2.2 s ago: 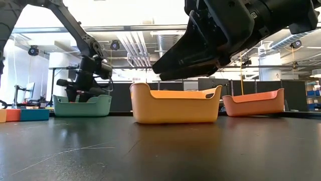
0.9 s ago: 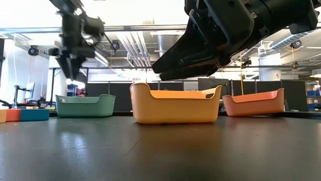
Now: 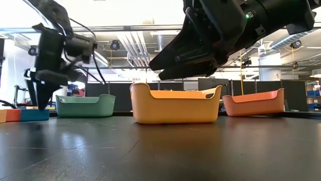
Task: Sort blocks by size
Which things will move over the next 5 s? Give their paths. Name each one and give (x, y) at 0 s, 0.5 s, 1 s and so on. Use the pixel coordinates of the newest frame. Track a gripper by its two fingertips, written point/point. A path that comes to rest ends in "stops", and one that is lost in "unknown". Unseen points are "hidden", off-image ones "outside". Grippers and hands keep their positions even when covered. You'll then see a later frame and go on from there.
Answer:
blue block: (35, 115) (35, 115) (47, 110) (59, 104) (72, 99) hidden hidden hidden hidden hidden hidden
left gripper: (35, 107)/(41, 111) (31, 119)/(35, 123) (43, 112)/(47, 117) (55, 106)/(60, 110) (68, 100)/(73, 104) (71, 88)/(77, 91) (75, 77)/(82, 78) outside outside outside outside
right gripper: (150, 66)/(159, 76) (154, 73)/(162, 82) (156, 52)/(162, 63) (157, 31)/(162, 45) (159, 11)/(161, 26) (160, 13)/(162, 28) (161, 15)/(162, 29) (162, 16)/(162, 30) (161, 20)/(162, 31) (154, 30)/(158, 38) (152, 43)/(154, 49)

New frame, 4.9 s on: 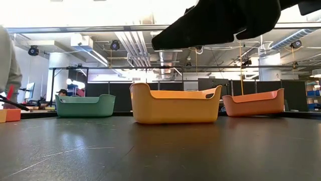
yellow-green block: hidden hidden hidden hidden (98, 73) (97, 90) (101, 99) hidden hidden hidden hidden
left gripper: outside outside outside outside (96, 77)/(99, 79) (94, 91)/(101, 93) (98, 100)/(106, 101) (95, 96)/(104, 96) (78, 67)/(85, 67) (25, 46)/(29, 49) outside
right gripper: (151, 42)/(153, 47) (152, 48)/(156, 55) (153, 48)/(157, 56) (156, 53)/(159, 60) (160, 63)/(165, 68) (164, 69)/(168, 75) (165, 70)/(169, 75) (166, 72)/(170, 77) (167, 73)/(171, 79) (167, 73)/(171, 78) (165, 71)/(169, 76)

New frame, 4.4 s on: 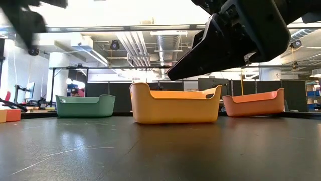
red block: hidden hidden hidden hidden hidden (19, 63) (64, 76) (100, 88) (101, 95) hidden hidden
green plastic bin: (85, 106) (85, 106) (85, 106) (85, 106) (85, 106) (85, 106) (85, 106) (85, 106) (85, 106) (84, 105) (81, 101)
left gripper: (25, 46)/(29, 49) outside outside outside outside (11, 68)/(15, 73) (60, 78)/(64, 82) (99, 88)/(103, 91) (98, 95)/(103, 99) (98, 102)/(103, 106) (96, 104)/(101, 108)
right gripper: (167, 73)/(171, 79) (165, 71)/(169, 77) (164, 69)/(167, 74) (163, 68)/(167, 73) (163, 68)/(167, 73) (163, 68)/(167, 73) (166, 50)/(169, 55) (169, 36)/(172, 41) (171, 40)/(175, 45) (172, 48)/(175, 53) (173, 55)/(176, 59)

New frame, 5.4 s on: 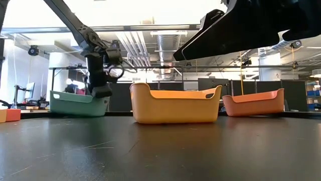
plain wooden block: hidden hidden hidden hidden hidden hidden hidden (5, 39) (67, 52) (93, 64) (85, 79)
left gripper: (94, 101)/(100, 105) (103, 80)/(109, 77) (21, 74)/(26, 78) outside outside outside outside (1, 40)/(6, 43) (76, 50)/(80, 54) (98, 63)/(103, 66) (86, 79)/(93, 82)
right gripper: (174, 55)/(177, 60) (176, 59)/(179, 64) (174, 56)/(177, 61) (163, 50)/(166, 58) (161, 48)/(164, 58) (161, 48)/(164, 58) (161, 52)/(164, 61) (159, 66)/(162, 73) (160, 66)/(163, 73) (162, 68)/(166, 74) (164, 70)/(168, 75)

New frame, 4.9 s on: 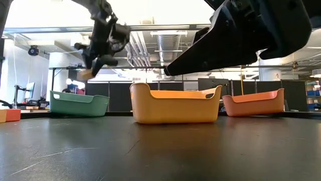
plain wooden block: (86, 75) (82, 98) (81, 101) stops
left gripper: (88, 74)/(94, 77) (81, 98)/(88, 101) (81, 88)/(88, 93) outside outside outside outside (69, 35)/(44, 45) (109, 25)/(93, 38) (158, 13)/(153, 29) (169, 8)/(166, 24)
right gripper: (164, 70)/(168, 75) (165, 71)/(168, 76) (164, 72)/(169, 77) (160, 69)/(165, 76) (157, 66)/(162, 75) (158, 66)/(163, 75) (158, 66)/(163, 75) outside outside outside outside

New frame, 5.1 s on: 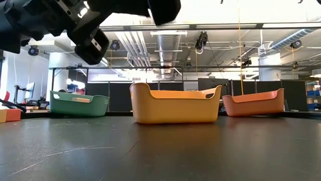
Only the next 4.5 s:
orange block: hidden (146, 4) (180, 38) (213, 72) (240, 99) hidden hidden hidden hidden hidden
left gripper: (170, 7)/(166, 23) (102, 45)/(83, 56) (101, 51)/(84, 59) (100, 57)/(85, 62) (100, 61)/(86, 63) (101, 58)/(88, 59) (105, 52)/(93, 50) (107, 47)/(95, 45) (107, 50)/(94, 47) (106, 50)/(94, 48)
right gripper: outside (139, 1)/(145, 9) (174, 38)/(182, 43) (208, 75)/(218, 77) (233, 99)/(245, 99) (220, 71)/(234, 75) outside outside outside outside

